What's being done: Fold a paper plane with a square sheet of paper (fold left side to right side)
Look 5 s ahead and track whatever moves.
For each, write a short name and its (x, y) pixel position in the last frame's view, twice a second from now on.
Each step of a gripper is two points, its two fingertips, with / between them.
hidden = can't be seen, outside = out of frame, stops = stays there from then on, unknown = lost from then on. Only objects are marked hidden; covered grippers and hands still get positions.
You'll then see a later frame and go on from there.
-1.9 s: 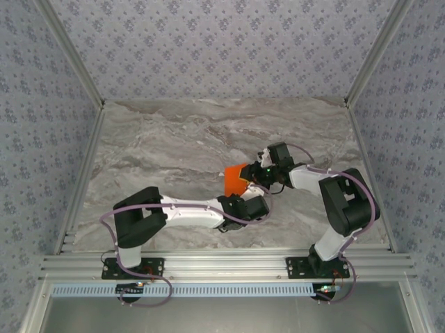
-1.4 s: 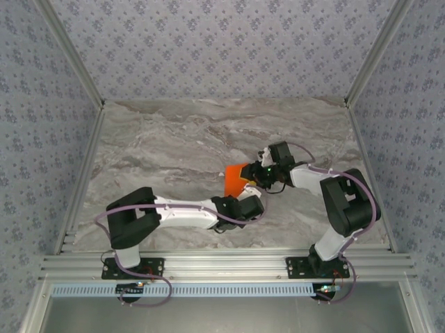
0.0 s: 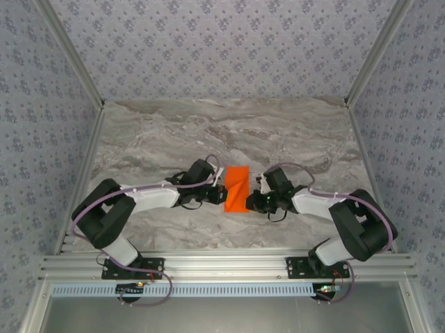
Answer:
robot's right gripper: (245, 207)/(247, 207) (246, 208)/(248, 209) (245, 208)/(247, 209) (245, 208)/(247, 209) (245, 208)/(247, 209) (245, 208)/(247, 209) (247, 206)/(249, 207) (238, 187)/(239, 188) (233, 190)/(234, 191) (236, 193)/(237, 194) (236, 193)/(237, 194)

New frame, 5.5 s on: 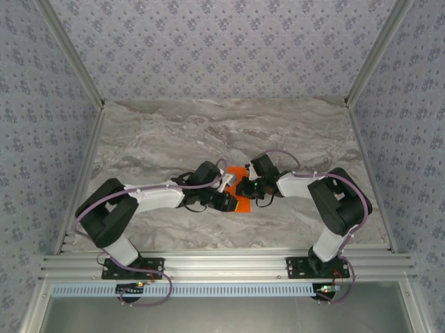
robot's right gripper: (236, 193)/(237, 194) (236, 194)/(237, 194) (236, 194)/(237, 194) (237, 194)/(238, 194) (237, 194)/(238, 194) (240, 189)/(240, 189) (236, 199)/(236, 199) (231, 198)/(232, 198) (234, 200)/(234, 200) (241, 195)/(242, 195) (251, 189)/(251, 190)

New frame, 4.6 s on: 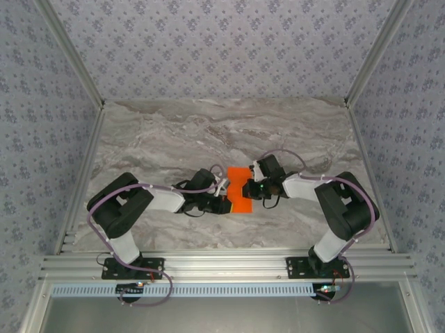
robot's left gripper: (231, 210)/(231, 210) (232, 210)/(232, 210) (231, 209)/(231, 209) (231, 213)/(232, 213) (248, 203)/(250, 204) (243, 203)/(245, 203) (239, 203)/(240, 204) (230, 209)/(230, 209) (236, 199)/(236, 199) (237, 204)/(237, 204) (237, 204)/(237, 204)
robot's right gripper: (243, 194)/(243, 194) (253, 188)/(254, 188) (250, 185)/(251, 185) (249, 190)/(249, 190) (249, 190)/(249, 190) (250, 191)/(250, 191) (250, 191)/(250, 191) (251, 191)/(251, 191) (250, 191)/(251, 191) (249, 188)/(249, 188) (242, 196)/(242, 196)

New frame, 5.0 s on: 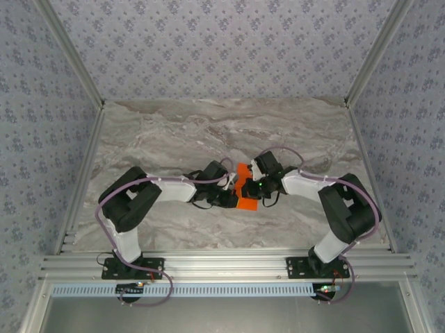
orange paper sheet: (247, 187) (247, 187) (249, 187) (249, 186) (248, 186) (247, 187) (246, 187) (247, 180) (248, 172) (243, 155) (235, 148)
robot's left gripper: (237, 204)/(237, 204) (237, 204)/(237, 204) (237, 204)/(237, 204) (238, 203)/(238, 203) (228, 196)/(234, 196) (234, 189)/(241, 190) (236, 189)/(236, 189) (235, 188)/(235, 188) (219, 182)/(227, 182) (210, 159)/(218, 160) (227, 161)/(229, 163)
robot's right gripper: (242, 195)/(242, 195) (241, 198)/(241, 198) (249, 193)/(249, 193) (261, 186)/(262, 186) (267, 181)/(271, 182) (261, 191)/(268, 194) (256, 192)/(265, 197) (246, 186)/(255, 191) (246, 184)/(246, 184) (248, 155)/(249, 154) (235, 159)/(235, 159)

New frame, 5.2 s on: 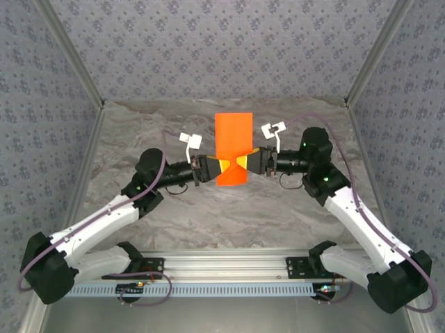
orange paper sheet: (233, 148) (218, 168) (211, 187) (216, 195) (219, 194) (219, 194) (220, 194) stops
robot's left gripper: (229, 163)/(229, 163) (215, 175)/(215, 175) (207, 195)/(207, 195) (218, 202)/(223, 205) (234, 194)/(247, 197) (200, 191)/(212, 188) (207, 193)/(216, 189) (212, 191)/(213, 190) (212, 191)/(212, 191) (211, 192)/(212, 191) (207, 180)/(213, 178)
robot's right gripper: (237, 161)/(238, 159) (282, 170)/(307, 171) (298, 178)/(326, 181) (300, 179)/(328, 183) (290, 183)/(316, 186) (249, 184)/(261, 185) (235, 183)/(248, 183) (227, 211)/(243, 199) (214, 226)/(226, 205) (214, 209)/(215, 209) (216, 211)/(217, 210)

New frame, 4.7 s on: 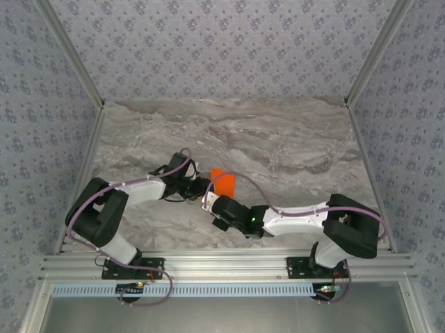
robot's left gripper: (208, 194)/(214, 191) (214, 175)/(217, 174) (223, 182)/(225, 182) (223, 184)/(224, 184) (224, 184)/(225, 184) (224, 184)/(225, 184) (223, 184)/(225, 184) (220, 172)/(224, 171) (222, 191)/(223, 191) (221, 200)/(223, 200) (221, 200)/(222, 200)
robot's right gripper: (215, 208)/(215, 208) (217, 211)/(217, 211) (219, 206)/(219, 206) (227, 201)/(227, 201) (230, 201)/(230, 201) (231, 201)/(231, 201) (231, 201)/(231, 201) (231, 201)/(231, 201) (231, 201)/(231, 201) (230, 201)/(230, 201) (231, 200)/(236, 199)

